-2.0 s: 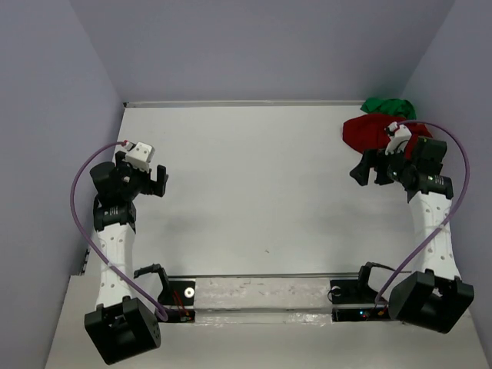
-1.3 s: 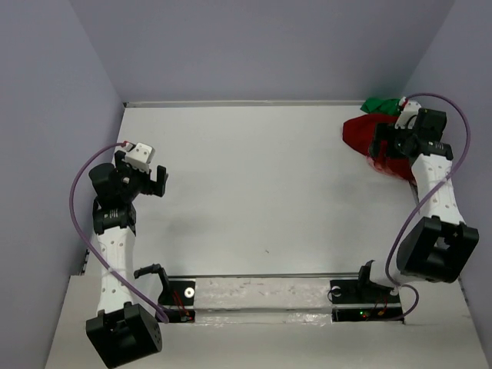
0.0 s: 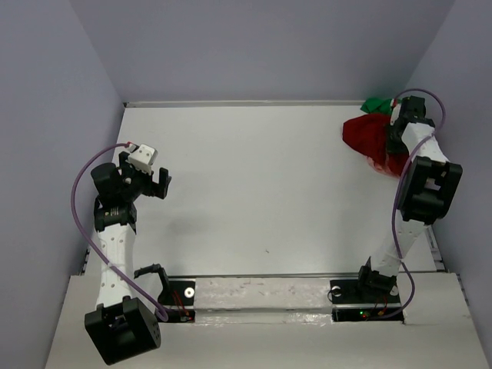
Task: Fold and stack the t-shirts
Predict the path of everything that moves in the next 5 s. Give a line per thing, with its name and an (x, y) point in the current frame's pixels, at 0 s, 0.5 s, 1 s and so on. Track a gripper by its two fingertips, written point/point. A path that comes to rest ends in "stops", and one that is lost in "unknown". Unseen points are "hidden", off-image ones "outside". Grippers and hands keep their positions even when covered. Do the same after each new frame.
red t-shirt: (382, 141) (379, 134) (349, 137) (302, 155) (291, 179) (291, 184) (291, 184) (291, 184) (291, 184) (291, 184) (284, 186)
robot's left gripper: (145, 166)/(169, 176) (146, 166)/(170, 177) (147, 166)/(171, 177) (147, 166)/(171, 177) (148, 168)/(172, 179) (153, 170)/(176, 182) stops
robot's right gripper: (395, 153)/(395, 153) (410, 107)/(410, 107) (321, 126)/(321, 126) (301, 121)/(301, 121) (299, 159)/(315, 143) (296, 179)/(303, 167) (274, 197)/(281, 186) (268, 207)/(273, 197) (272, 210)/(278, 197) (276, 201)/(276, 201) (246, 174)/(246, 174)

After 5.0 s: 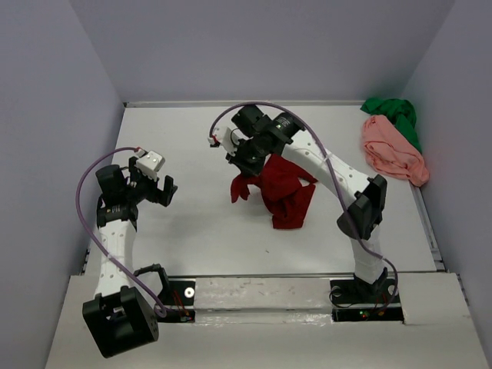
red t-shirt: (284, 186) (286, 173) (305, 176) (305, 181) (305, 182) (305, 182) (305, 183) (297, 188) stops
robot's left gripper: (154, 174)/(176, 186) (154, 174)/(176, 186) (188, 165)/(205, 182) (229, 127)/(242, 143) (260, 132)/(270, 144) (285, 141)/(295, 153) (286, 147)/(288, 148) (272, 160)/(272, 160) (242, 182)/(242, 182) (239, 165)/(244, 175) (246, 154)/(251, 167)
robot's right gripper: (245, 174)/(245, 174) (310, 115)/(310, 115) (361, 156)/(361, 156) (371, 185)/(371, 185) (369, 193)/(369, 193) (369, 199)/(369, 199) (368, 199)/(368, 199) (365, 198)/(365, 198) (355, 178)/(355, 178) (349, 176)/(349, 176) (351, 179)/(351, 179)

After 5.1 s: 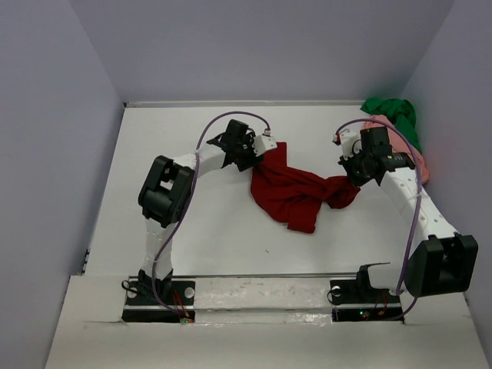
red t-shirt: (295, 188) (295, 188) (294, 188) (293, 188) (274, 174) (266, 176) (267, 185) (269, 193) (267, 197) stops
robot's left gripper: (247, 151)/(252, 164) (254, 148)/(258, 163) (260, 160)/(260, 160) (250, 158)/(250, 158) (211, 128)/(211, 128) (187, 139)/(187, 139) (199, 162)/(199, 162) (219, 207)/(220, 218) (218, 194)/(221, 210) (215, 187)/(217, 195) (215, 194)/(216, 200)
robot's right gripper: (351, 179)/(351, 179) (349, 179)/(349, 179) (349, 178)/(349, 178) (348, 176)/(348, 176) (348, 148)/(348, 148) (352, 140)/(352, 140) (343, 148)/(343, 148) (344, 151)/(344, 151) (341, 157)/(341, 157) (336, 166)/(336, 166) (335, 167)/(335, 167)

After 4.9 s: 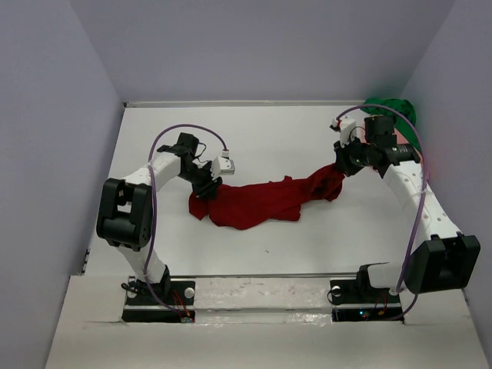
robot's left gripper: (215, 192)/(216, 198) (215, 200)/(215, 200) (213, 183)/(213, 183) (200, 182)/(200, 182) (197, 188)/(197, 188) (197, 189)/(197, 189) (198, 191)/(198, 191) stops
robot's right gripper: (335, 167)/(335, 167) (335, 167)/(335, 167) (334, 167)/(334, 167) (332, 177)/(332, 177) (321, 157)/(321, 157) (304, 197)/(311, 191) (314, 184)/(323, 176) (314, 189)/(320, 183) (308, 194)/(314, 189) (307, 192)/(313, 187) (304, 199)/(310, 193)

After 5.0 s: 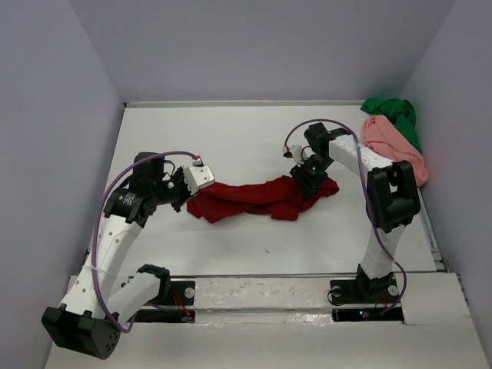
red t-shirt: (260, 198) (259, 198) (259, 197) (259, 197) (259, 194) (261, 182) (259, 156) (259, 152) (262, 163) (262, 144) (268, 114)
robot's left gripper: (198, 193)/(198, 193) (198, 193)/(198, 193) (198, 194)/(198, 194) (198, 194)/(198, 194) (191, 188)/(191, 188) (177, 165)/(177, 165) (157, 120)/(157, 120) (132, 108)/(132, 108) (130, 84)/(130, 84) (165, 103)/(165, 103) (151, 82)/(151, 82)
robot's right gripper: (304, 199)/(310, 193) (304, 201)/(307, 198) (303, 201)/(307, 198) (307, 198)/(307, 198) (330, 166)/(330, 166) (344, 148)/(344, 148) (365, 108)/(365, 108) (430, 93)/(430, 93) (412, 67)/(412, 67) (350, 85)/(350, 85) (374, 65)/(374, 65)

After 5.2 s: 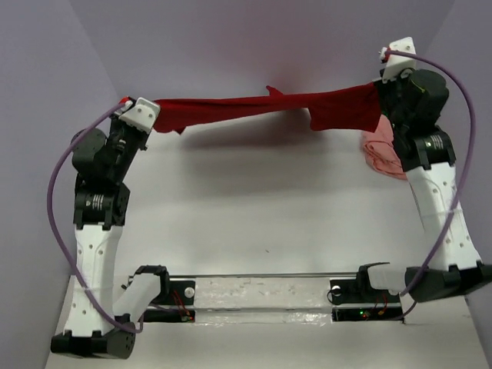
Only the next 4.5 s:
red t-shirt: (273, 108) (280, 149) (269, 184) (268, 181) (268, 181) (268, 181) (268, 181) (268, 181) (267, 179) (263, 174)
robot's left gripper: (144, 107)/(144, 107) (130, 95)/(130, 95) (169, 125)/(170, 125) (138, 111)/(162, 123) (155, 151)/(175, 170) (178, 189)/(178, 189) (195, 157)/(195, 157) (200, 163)/(200, 163) (196, 158)/(196, 158) (191, 149)/(191, 149)
robot's right gripper: (393, 79)/(393, 79) (436, 60)/(436, 60) (345, 107)/(345, 107) (337, 107)/(362, 95) (350, 158)/(365, 152) (345, 184)/(345, 184) (330, 158)/(330, 158) (323, 147)/(323, 147) (319, 151)/(319, 151) (317, 145)/(317, 145)

